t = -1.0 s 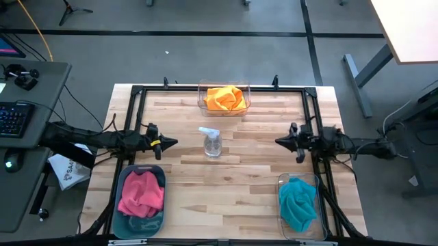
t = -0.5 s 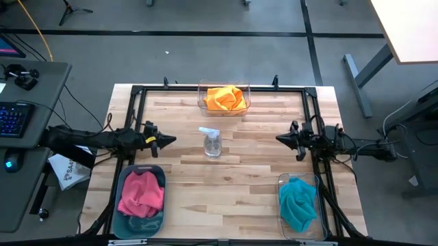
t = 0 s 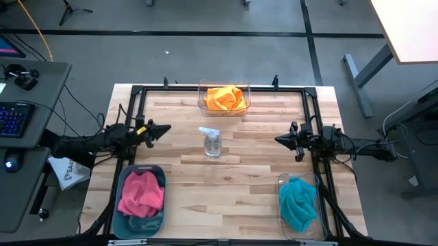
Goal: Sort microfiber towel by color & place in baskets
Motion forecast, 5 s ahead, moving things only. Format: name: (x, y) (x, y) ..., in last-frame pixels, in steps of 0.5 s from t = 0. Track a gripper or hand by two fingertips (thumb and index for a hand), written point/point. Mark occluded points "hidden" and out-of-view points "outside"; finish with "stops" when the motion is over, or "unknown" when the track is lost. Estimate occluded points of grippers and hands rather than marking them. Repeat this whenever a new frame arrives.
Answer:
human hand: outside outside outside outside outside outside outside outside (0, 193)/(6, 182) (0, 178)/(7, 165) (0, 163)/(8, 149)
robot's left gripper: (171, 127)/(171, 127) (171, 128)/(171, 128) (171, 128)/(171, 128) (172, 131)/(172, 131) (172, 143)/(172, 143) stops

